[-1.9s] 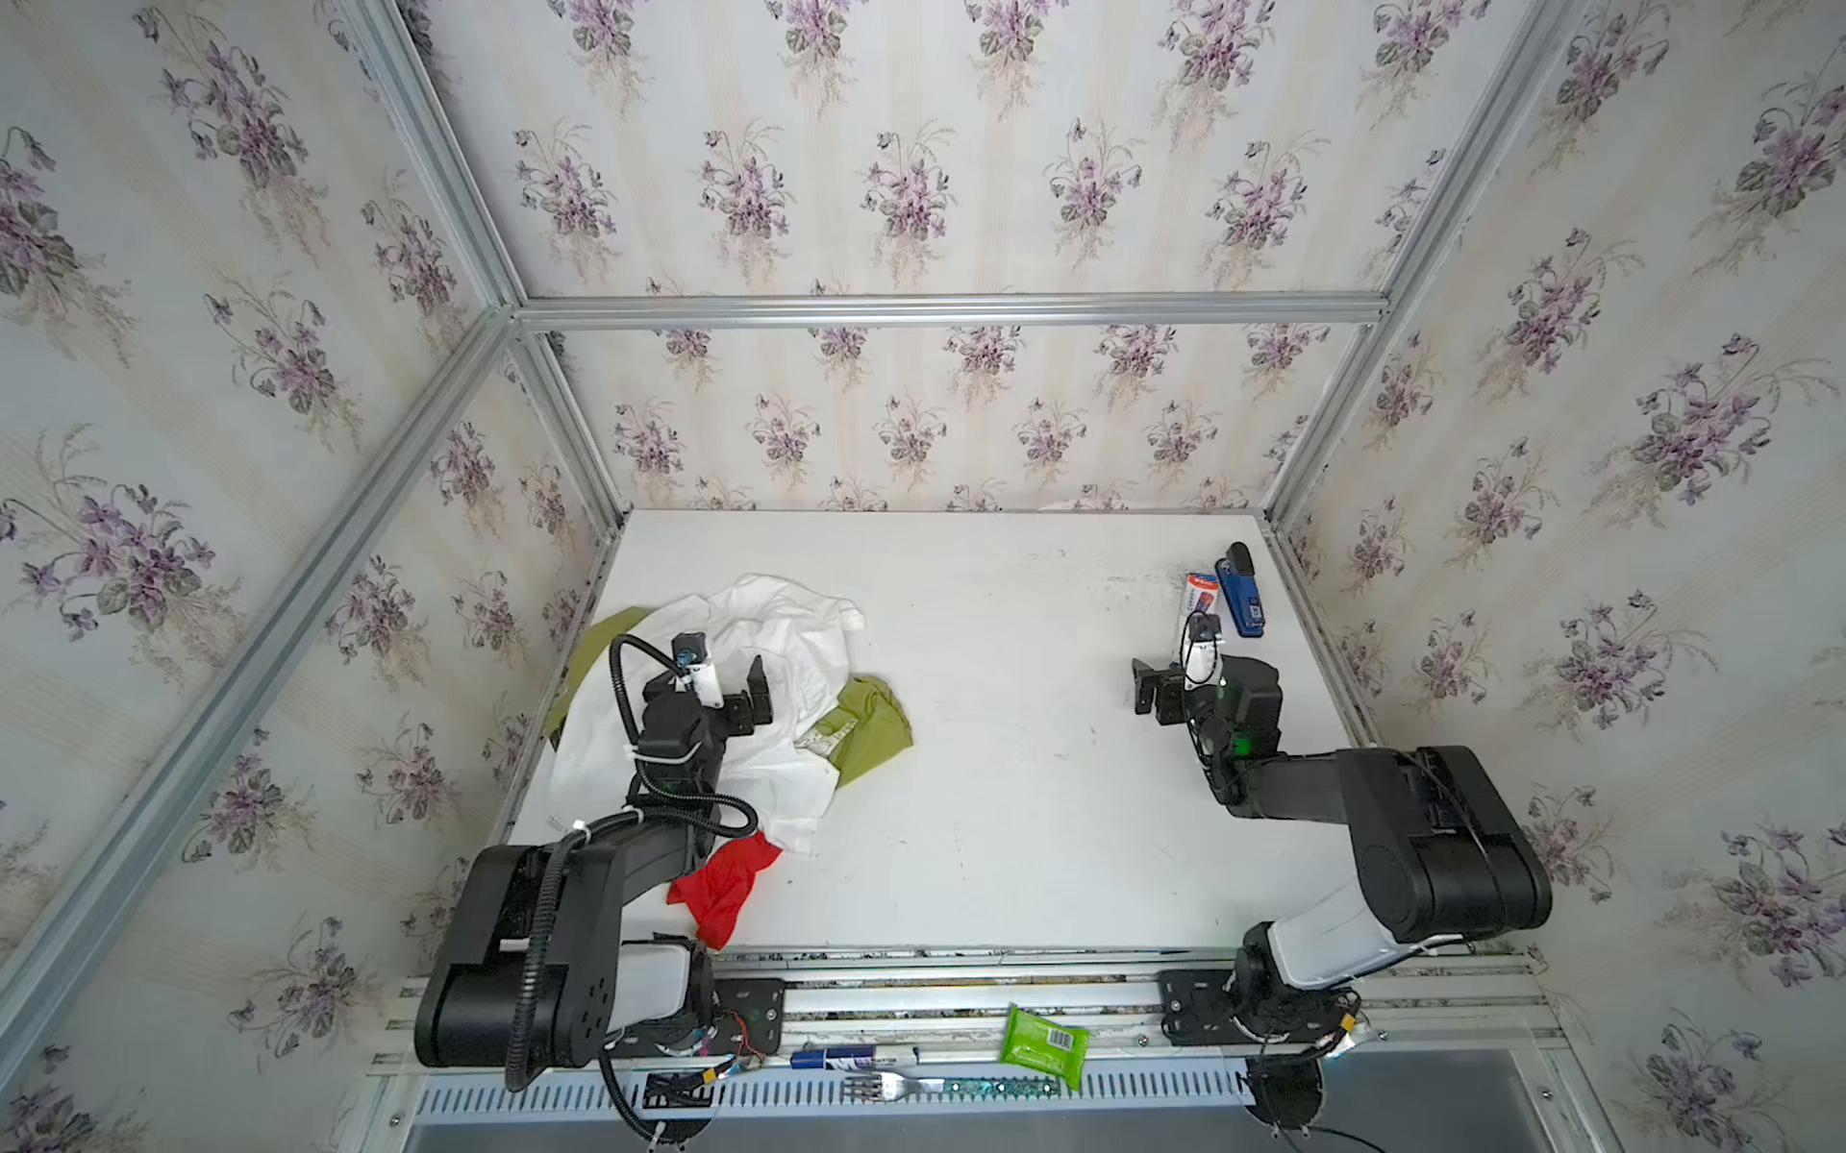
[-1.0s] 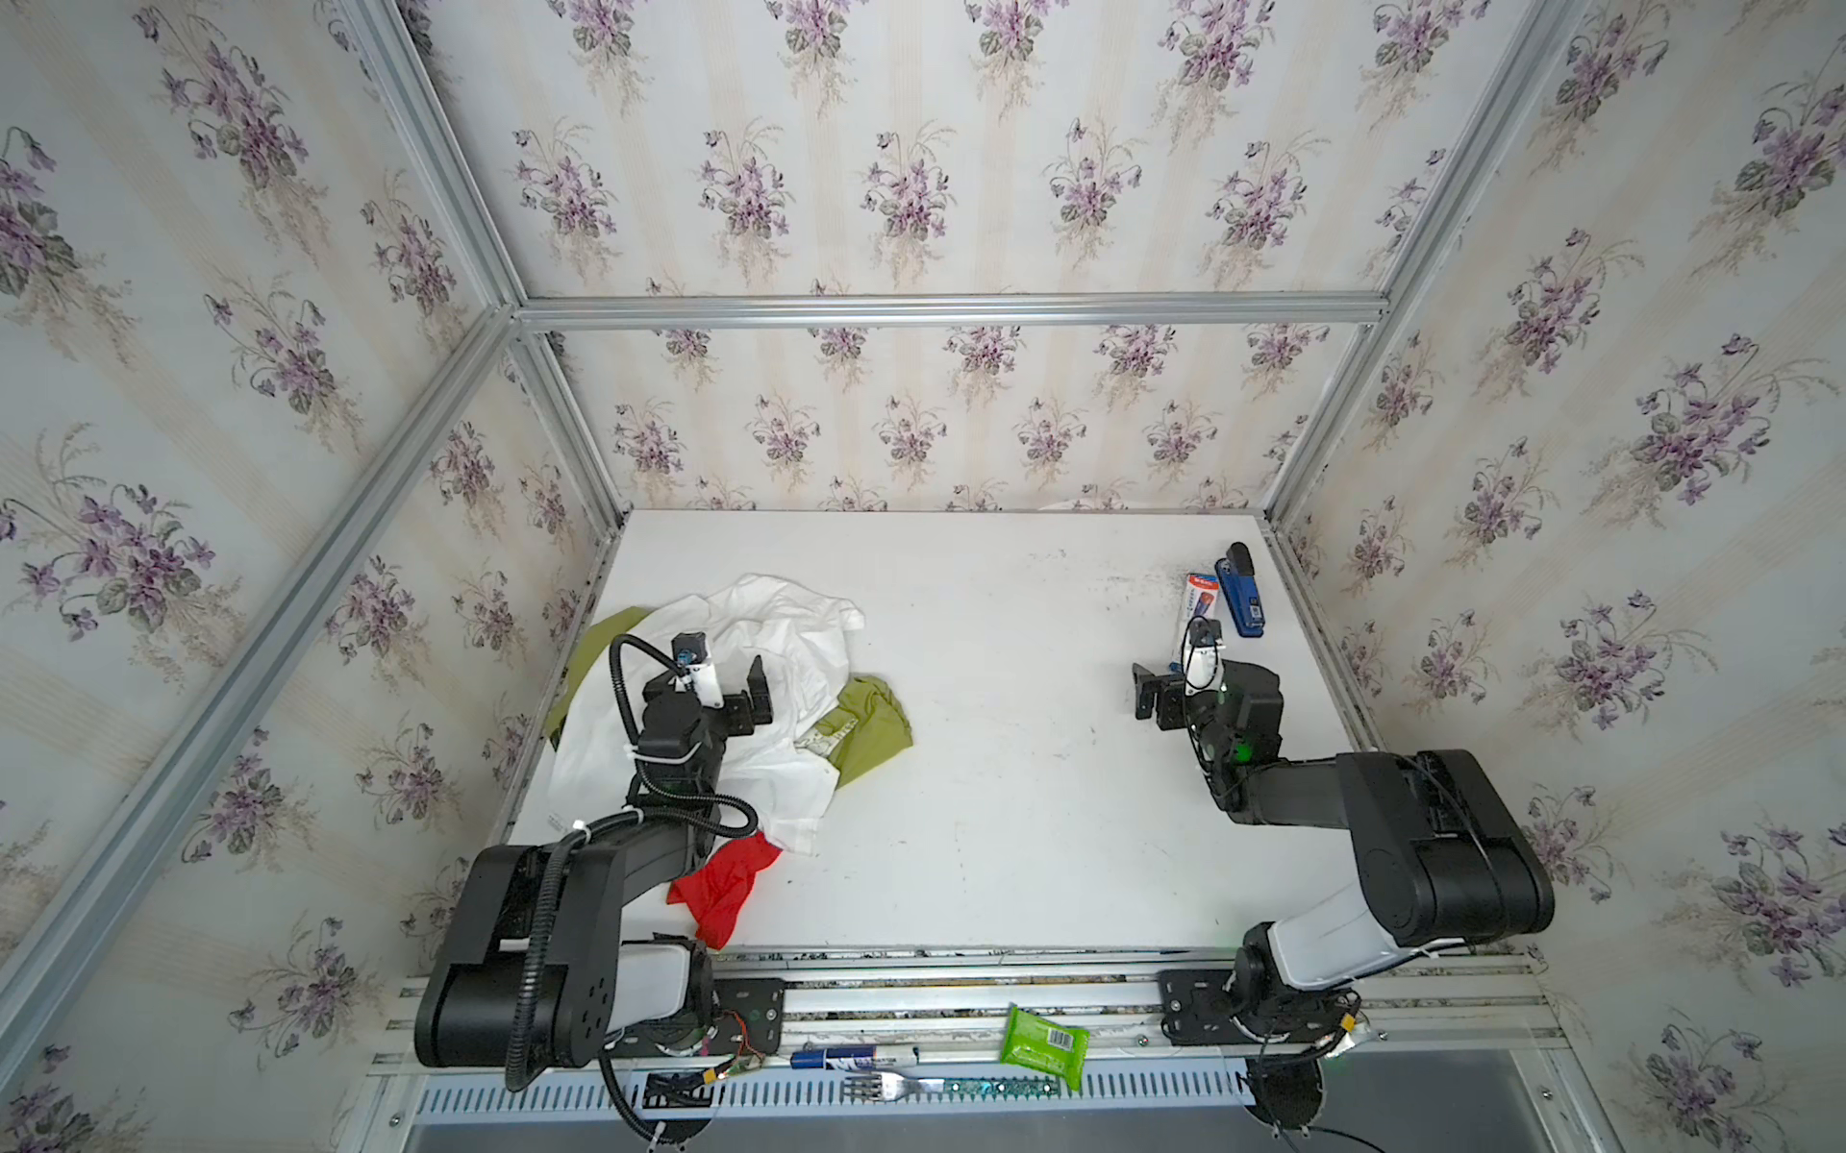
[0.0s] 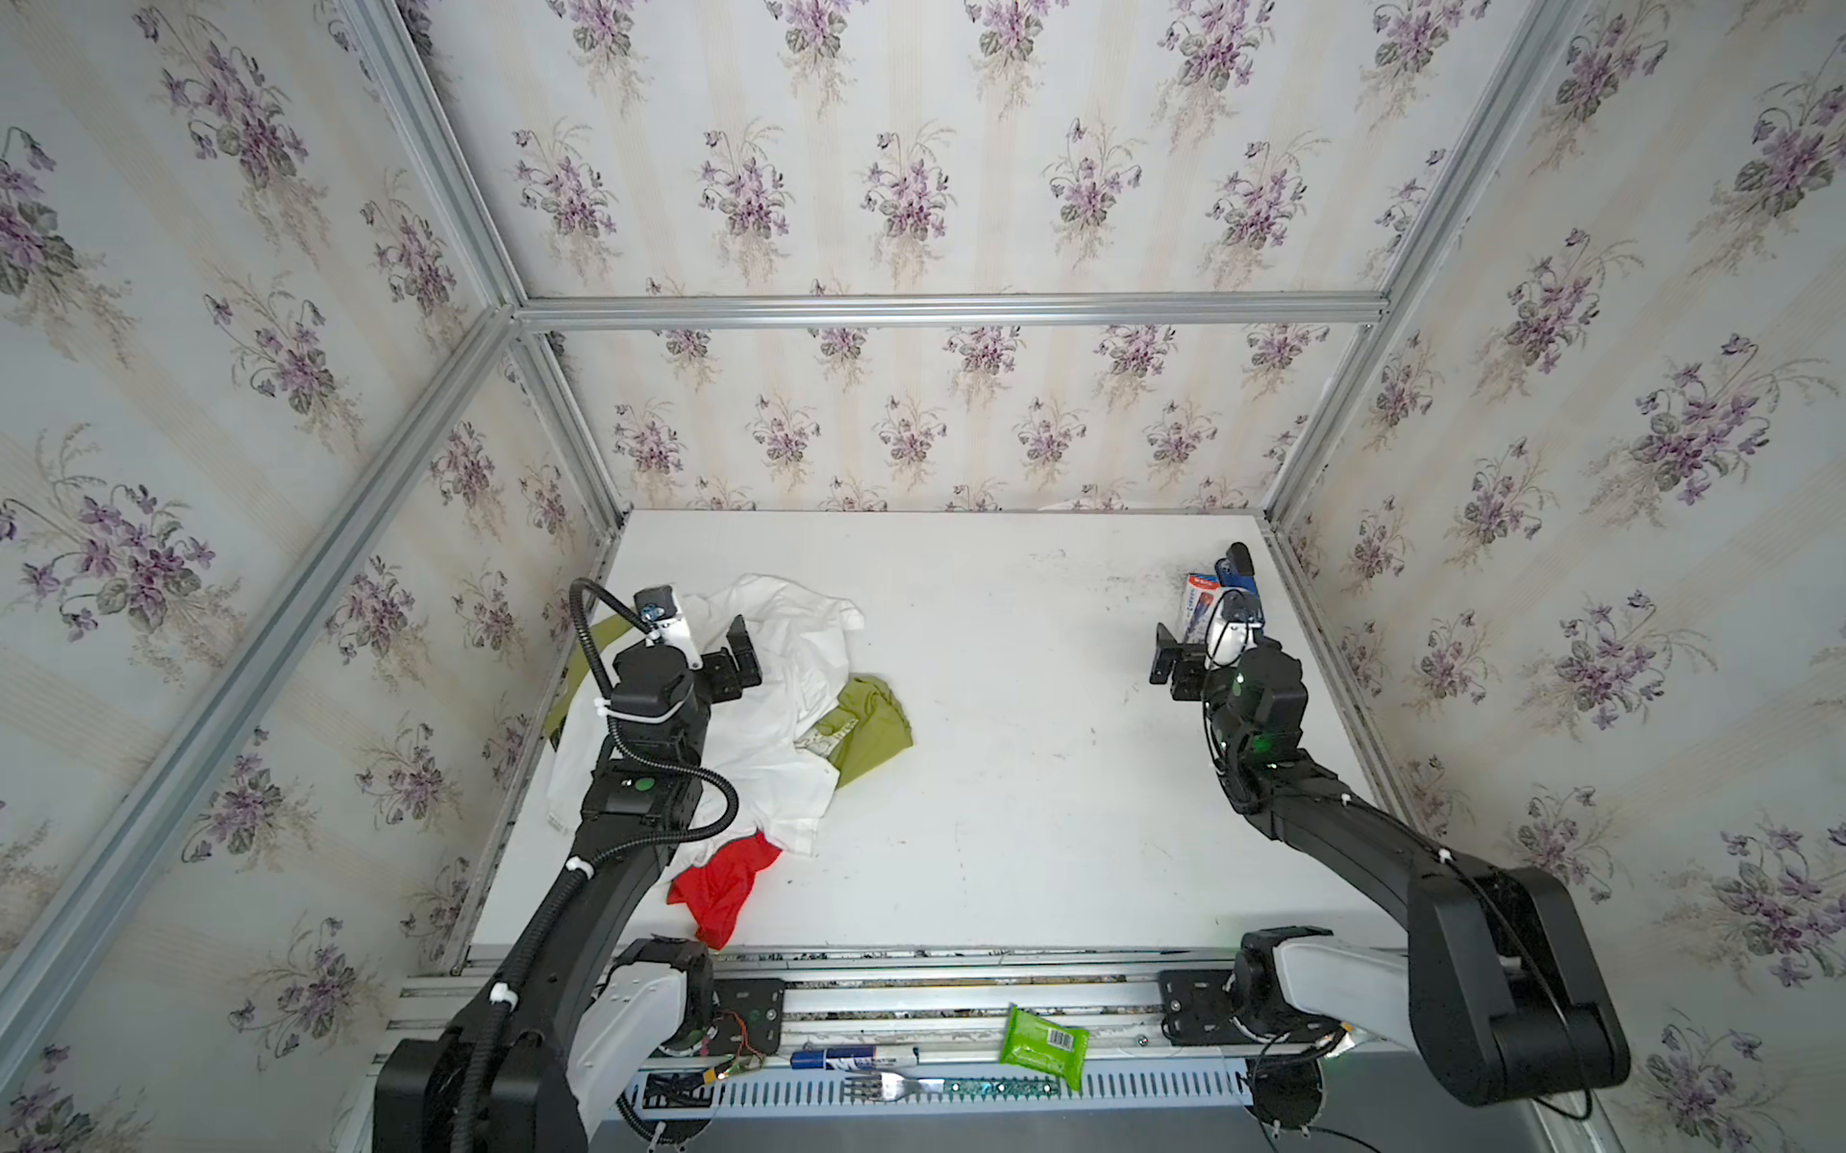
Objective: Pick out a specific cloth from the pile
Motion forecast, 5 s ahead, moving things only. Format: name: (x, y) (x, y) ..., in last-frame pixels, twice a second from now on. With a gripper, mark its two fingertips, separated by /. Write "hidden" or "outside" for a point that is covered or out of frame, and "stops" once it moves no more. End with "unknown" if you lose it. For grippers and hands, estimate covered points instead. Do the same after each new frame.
red cloth: (721, 876) (721, 876) (721, 876) (721, 876) (721, 876) (721, 876) (721, 875) (724, 862) (731, 839) (738, 813) (742, 796)
robot's left gripper: (661, 634)/(740, 620) (688, 706)/(755, 682) (732, 789)/(801, 768) (720, 860)/(782, 833) (709, 877)/(757, 851) (718, 876)/(747, 861) (729, 868)/(738, 863) (733, 854)/(739, 850) (734, 811)/(741, 808) (722, 776)/(728, 772) (694, 746)/(701, 742)
robot's right gripper: (1159, 627)/(1234, 629) (1035, 694)/(1104, 665) (948, 831)/(994, 769) (933, 854)/(972, 784) (929, 863)/(965, 791) (928, 861)/(965, 789) (931, 858)/(969, 787) (932, 856)/(970, 785) (921, 846)/(959, 773) (911, 837)/(949, 763) (897, 831)/(934, 752)

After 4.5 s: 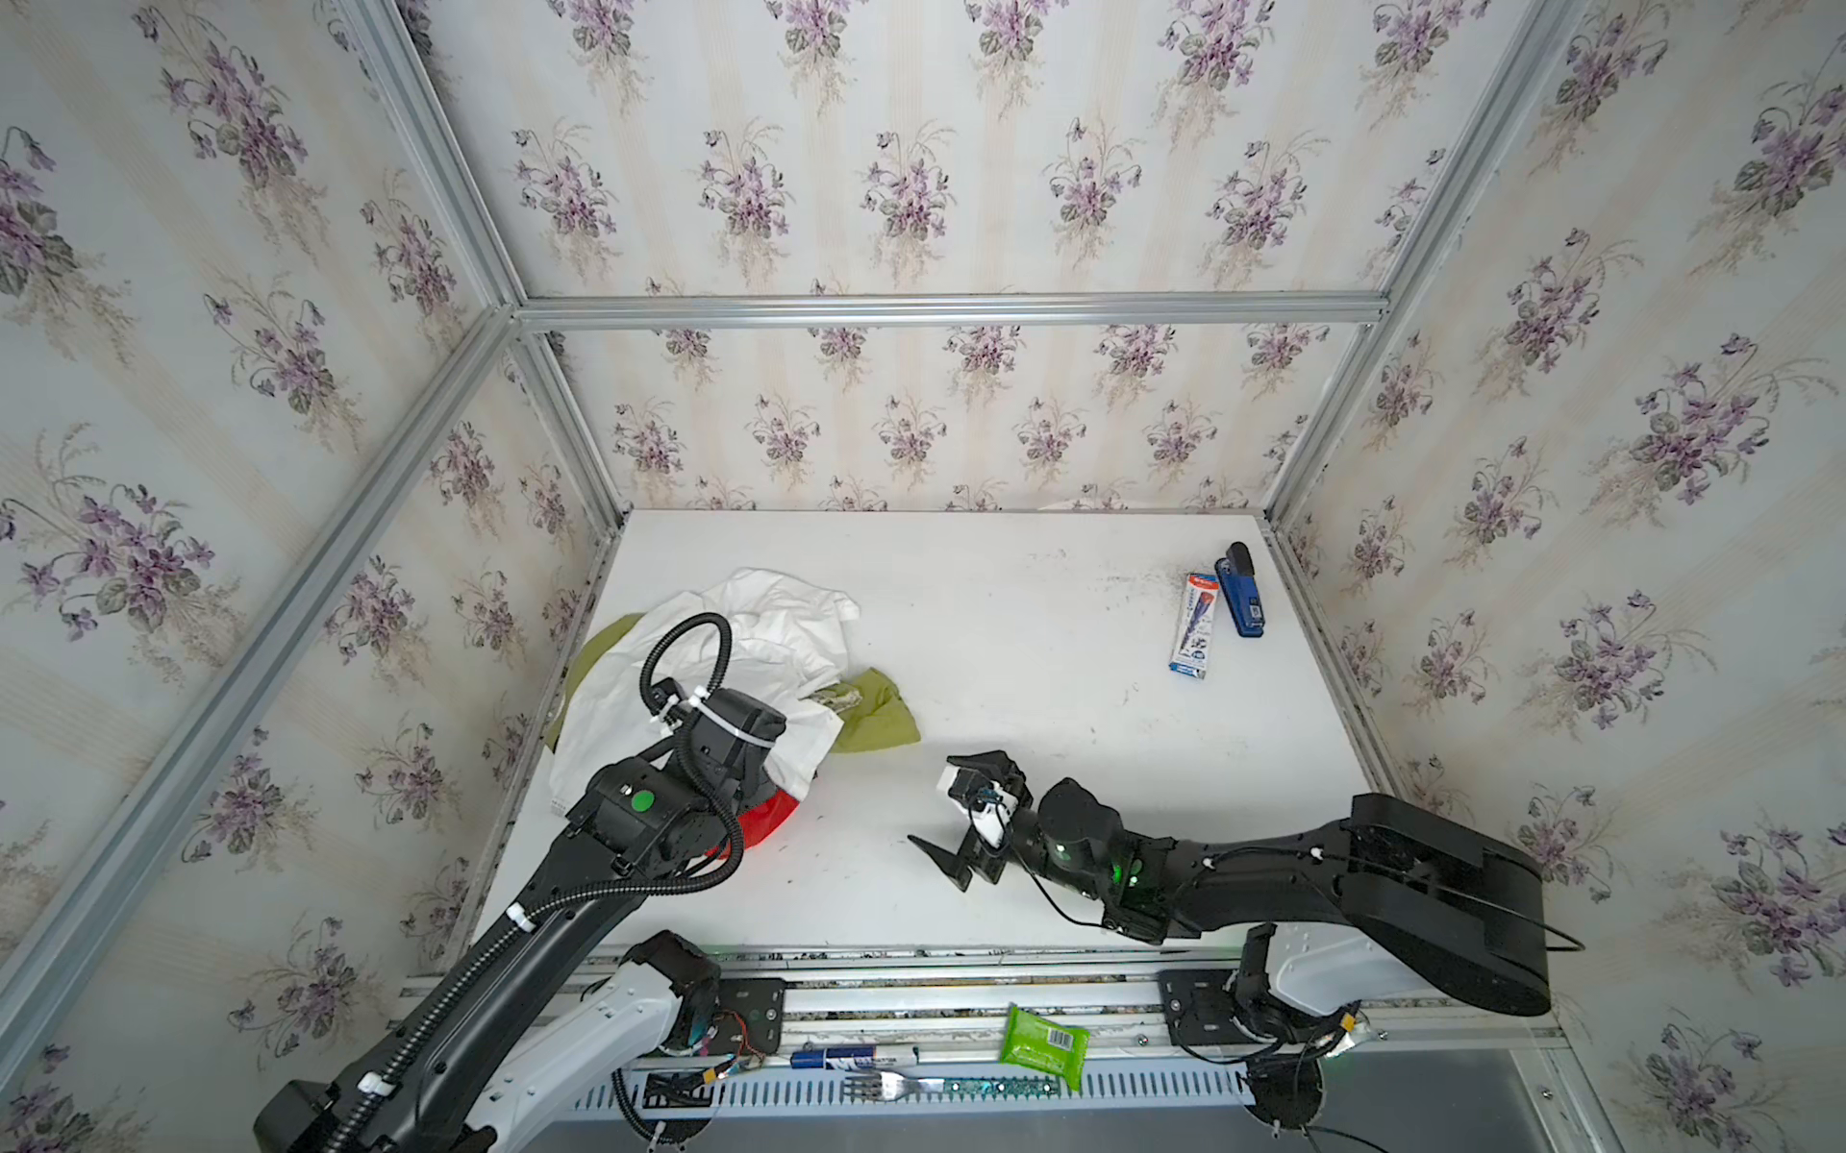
red cloth: (738, 813) (742, 796) (745, 779) (747, 770) (742, 762) (731, 757) (719, 751) (735, 725) (782, 706) (810, 691) (814, 692)
white cloth: (710, 689) (710, 681) (710, 673) (710, 669) (707, 669) (707, 677) (707, 701) (709, 721) stops
olive green cloth: (744, 700) (746, 708) (749, 716) (750, 721) (752, 723) (757, 736) (760, 754) (764, 768) stops
robot's left gripper: (722, 776)/(728, 772) (694, 746)/(700, 742) (682, 725)/(689, 722) (674, 713)/(680, 709) (667, 709)/(674, 705) (658, 691)/(665, 688) (646, 674)/(653, 672) (666, 649)/(673, 647) (736, 636)/(742, 637) (781, 618)/(786, 620) (795, 614)/(800, 615)
robot's right gripper: (911, 837)/(949, 762) (897, 831)/(934, 752) (878, 837)/(905, 753) (864, 837)/(889, 751) (861, 836)/(883, 748) (846, 835)/(864, 743) (838, 827)/(855, 735) (813, 791)/(836, 691) (787, 760)/(817, 654) (782, 699)/(824, 620) (796, 656)/(807, 636)

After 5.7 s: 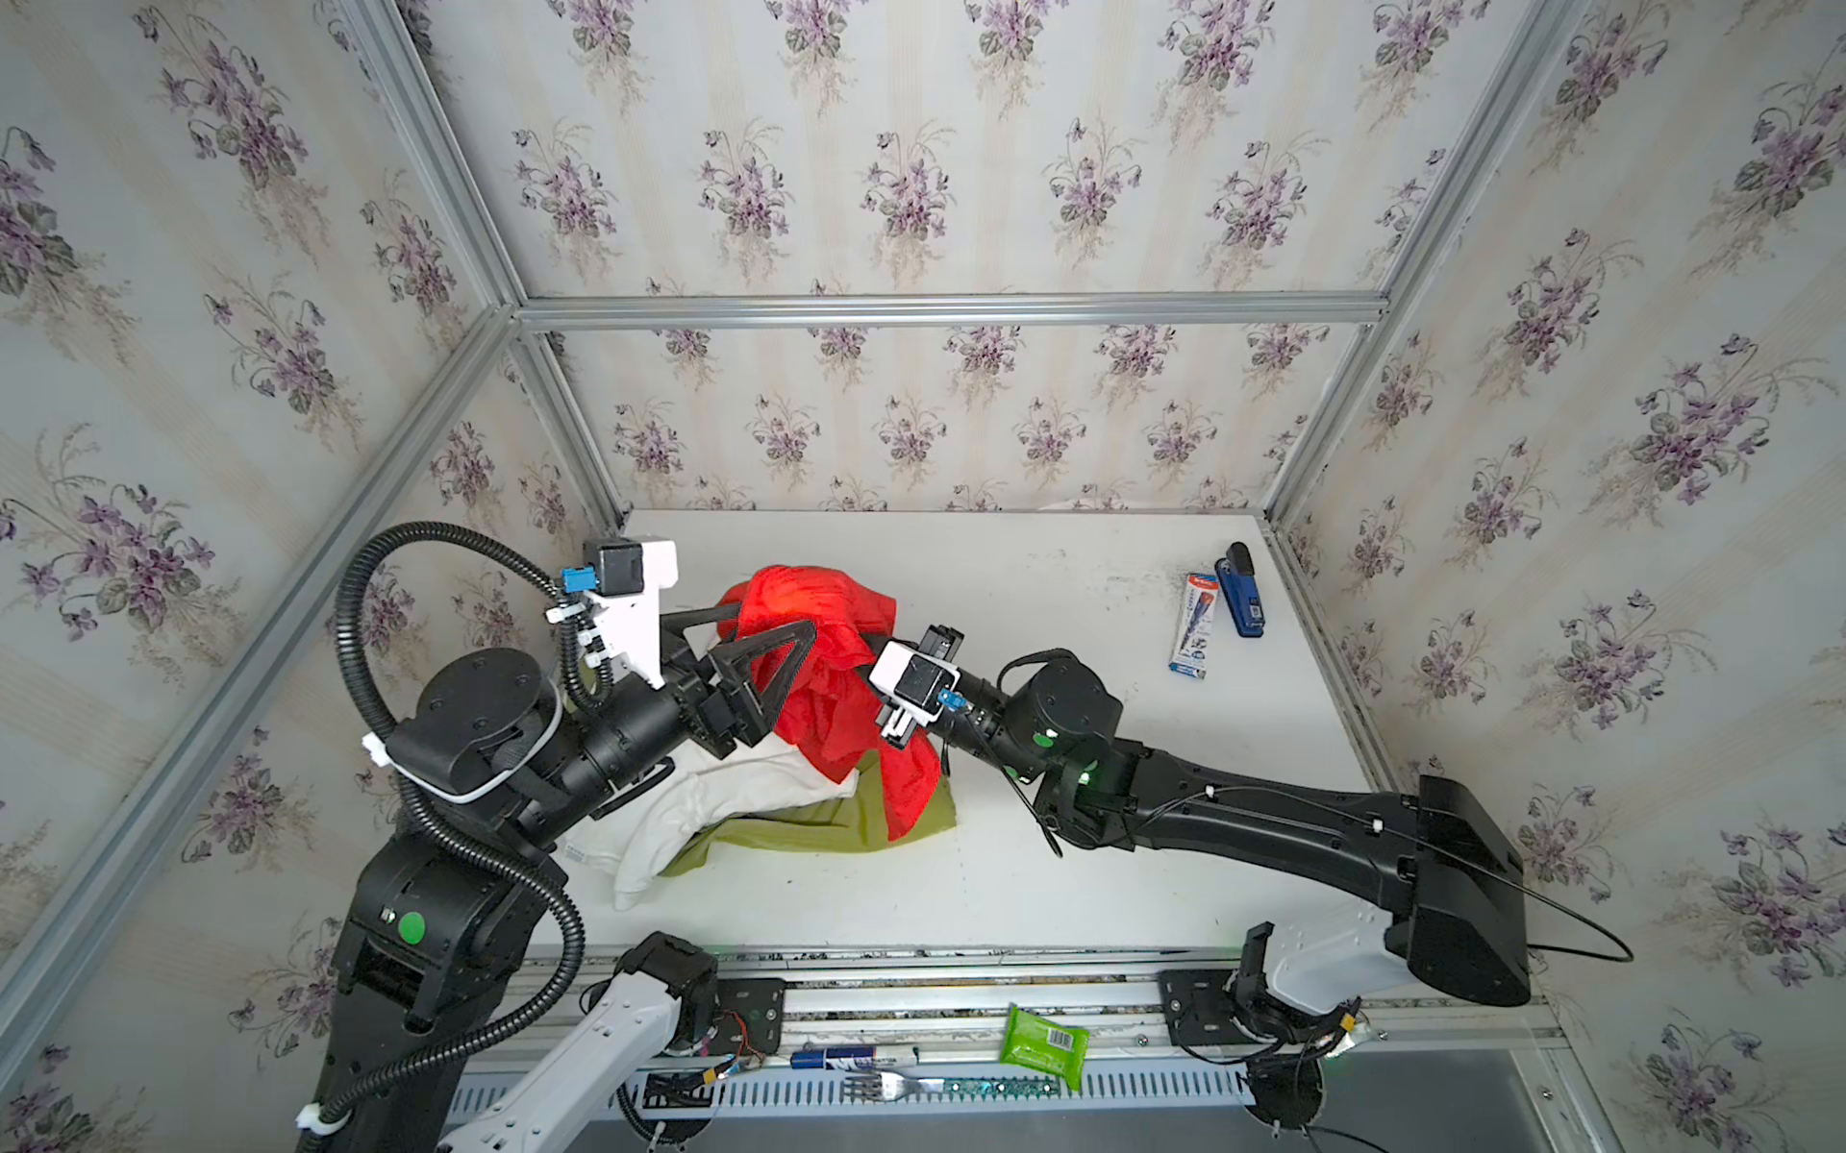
red cloth: (828, 677) (879, 609) (968, 532) (1027, 499) (1057, 498) (1064, 524) (1054, 545) (1045, 565) (1036, 567) (1027, 574) (1024, 585)
robot's left gripper: (759, 605)/(811, 625) (731, 589)/(806, 615) (742, 562)/(817, 584) (799, 525)/(872, 540) (844, 501)/(913, 512) (863, 504)/(929, 512) (852, 518)/(920, 527) (848, 519)/(916, 530) (846, 527)/(914, 537) stops
robot's right gripper: (822, 634)/(827, 625) (890, 563)/(896, 554) (991, 477)/(999, 471) (1052, 441)/(1060, 436) (1079, 438)/(1087, 434) (1078, 476)/(1084, 474) (1066, 501)/(1072, 498) (1054, 523)/(1060, 521) (1048, 524)/(1054, 522) (1043, 537)/(1049, 536) (1041, 549)/(1046, 549)

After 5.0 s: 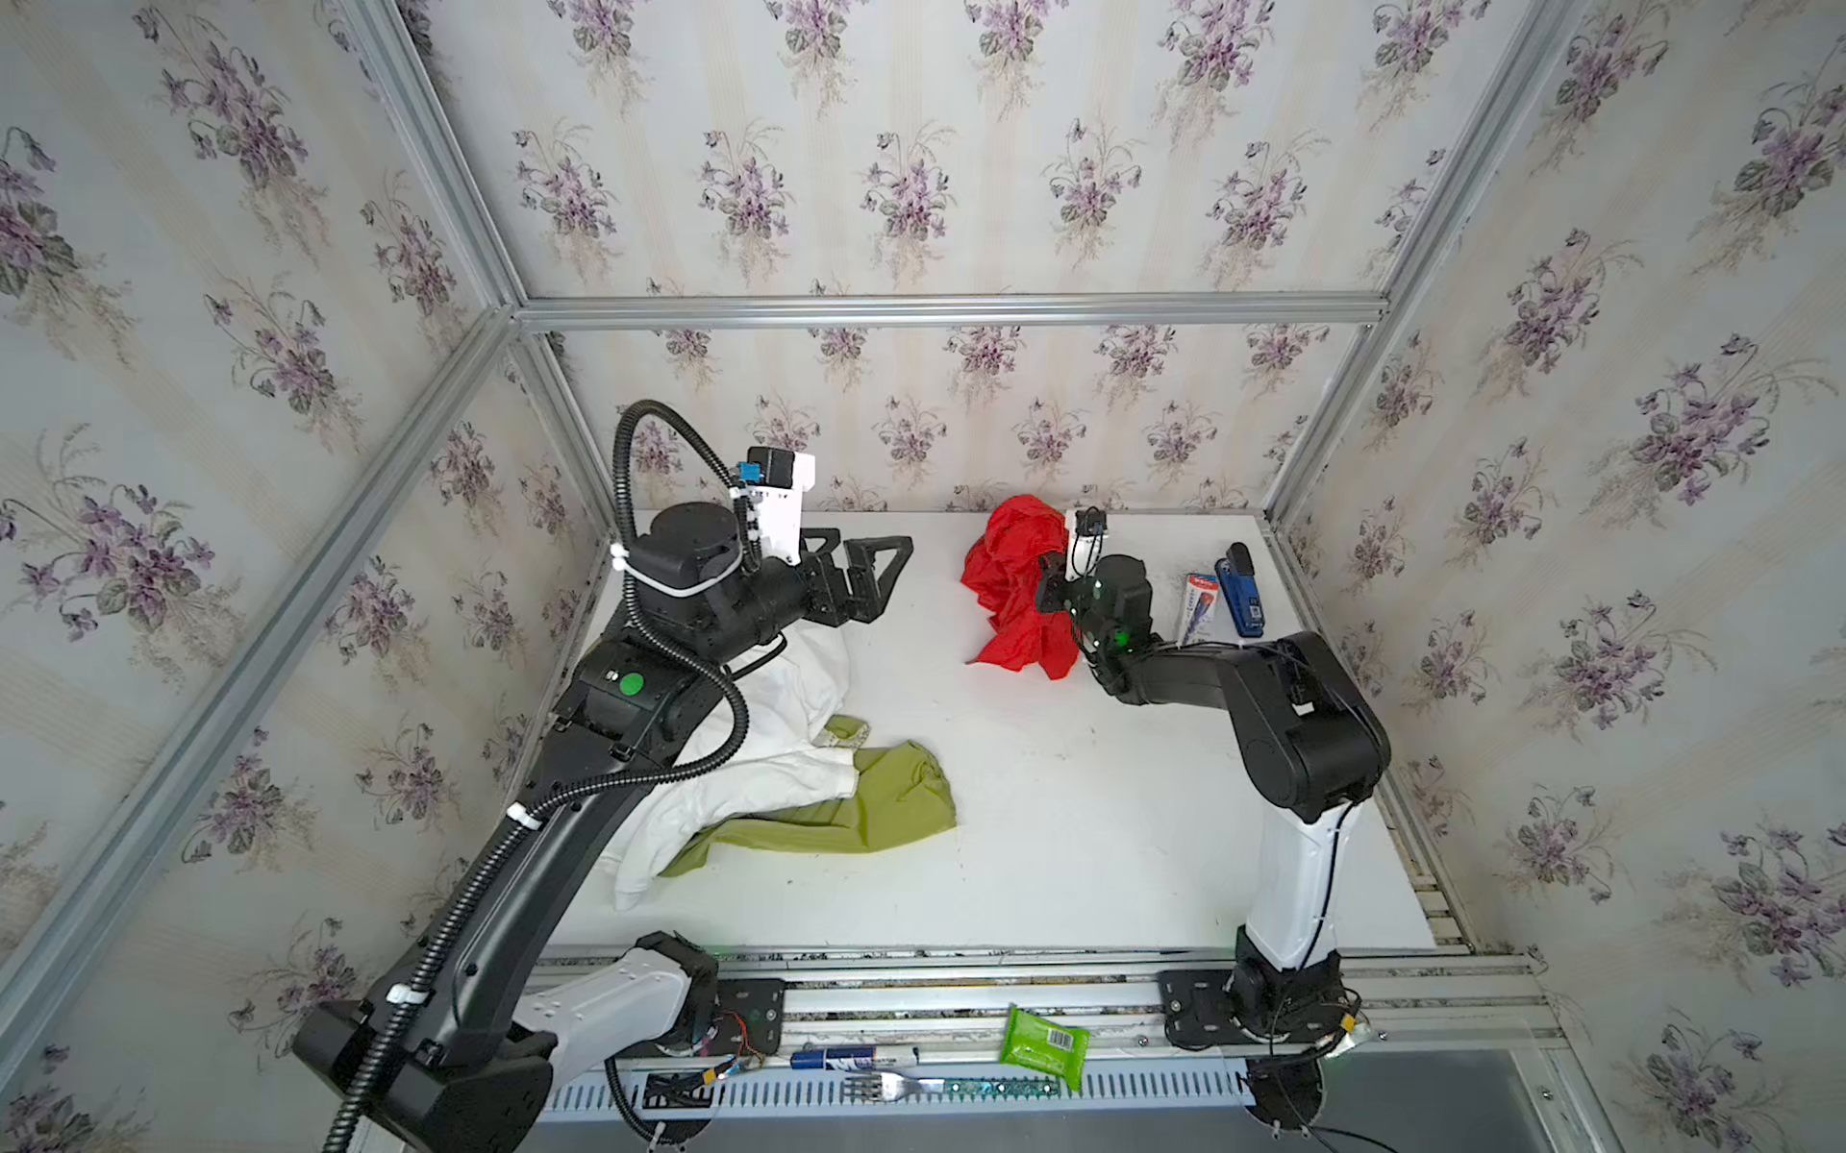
robot's left gripper: (840, 533)/(908, 544) (840, 537)/(908, 548) (838, 543)/(906, 554) (835, 551)/(903, 563) (835, 552)/(904, 564) (813, 574)/(883, 585) (705, 626)/(793, 628) (667, 689)/(748, 686) (668, 666)/(746, 663) stops
robot's right gripper: (1041, 548)/(1046, 548) (1037, 549)/(1042, 550) (1030, 551)/(1043, 552) (1010, 575)/(1044, 575) (1004, 563)/(1058, 560) (1028, 538)/(1090, 529) (1114, 625)/(1189, 604) (1139, 682)/(1214, 667) (1146, 674)/(1221, 669) (1151, 662)/(1225, 661) (1151, 659)/(1224, 658)

